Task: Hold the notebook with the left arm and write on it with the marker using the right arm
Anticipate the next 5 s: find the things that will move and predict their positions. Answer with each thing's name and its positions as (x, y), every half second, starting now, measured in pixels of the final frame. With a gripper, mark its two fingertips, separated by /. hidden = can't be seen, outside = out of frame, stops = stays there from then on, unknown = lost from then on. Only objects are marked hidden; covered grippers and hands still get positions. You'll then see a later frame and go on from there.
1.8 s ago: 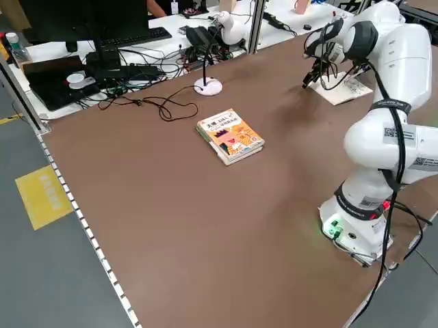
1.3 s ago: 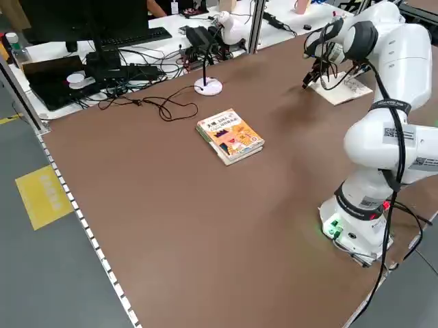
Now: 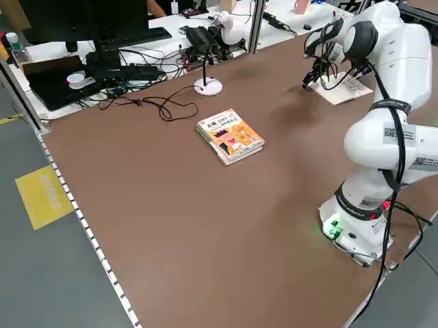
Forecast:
left gripper: (304, 87)/(314, 81) (304, 87)/(314, 81) (304, 87)/(314, 81) (304, 87)/(314, 81) (304, 87)/(314, 81) (304, 87)/(314, 81) (304, 87)/(314, 81) (304, 87)/(314, 81) (304, 87)/(314, 81) (304, 83)/(315, 77) (302, 75)/(313, 69)
right gripper: (355, 74)/(359, 76) (355, 74)/(359, 76) (356, 74)/(360, 76) (356, 74)/(360, 76) (356, 73)/(360, 76) (355, 73)/(359, 75) (357, 69)/(361, 71) (359, 63)/(364, 65) (362, 57)/(366, 59) (365, 53)/(369, 55) (366, 52)/(371, 54)

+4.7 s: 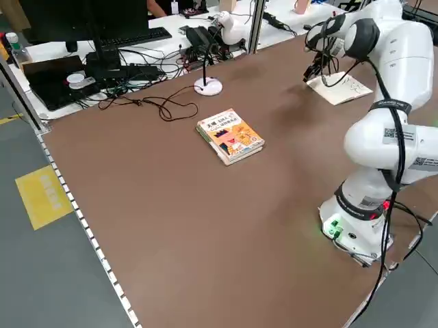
left gripper: (305, 81)/(315, 75) (300, 71)/(312, 66) (295, 61)/(308, 56) (290, 51)/(303, 47) (283, 45)/(298, 41) (271, 38)/(288, 34) (258, 30)/(277, 26) (246, 23)/(266, 19) (245, 17)/(266, 15) stops
right gripper: (366, 52)/(370, 54) (367, 52)/(371, 54) (367, 52)/(371, 53) (368, 52)/(372, 53) (368, 53)/(372, 54) (367, 48)/(373, 49) (366, 43)/(374, 43) (365, 38)/(376, 36) (363, 32)/(375, 31) outside outside

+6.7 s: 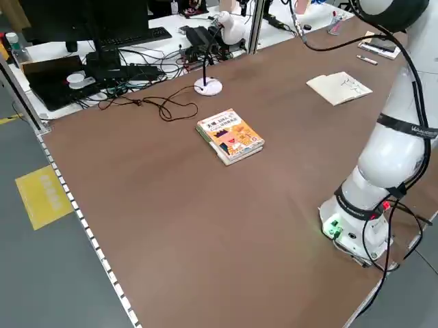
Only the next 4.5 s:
left gripper: (243, 16)/(266, 15) (243, 17)/(266, 16) (246, 17)/(270, 15) (250, 16)/(274, 14) (254, 15)/(278, 13) (256, 15)/(280, 12) (257, 15)/(282, 12) stops

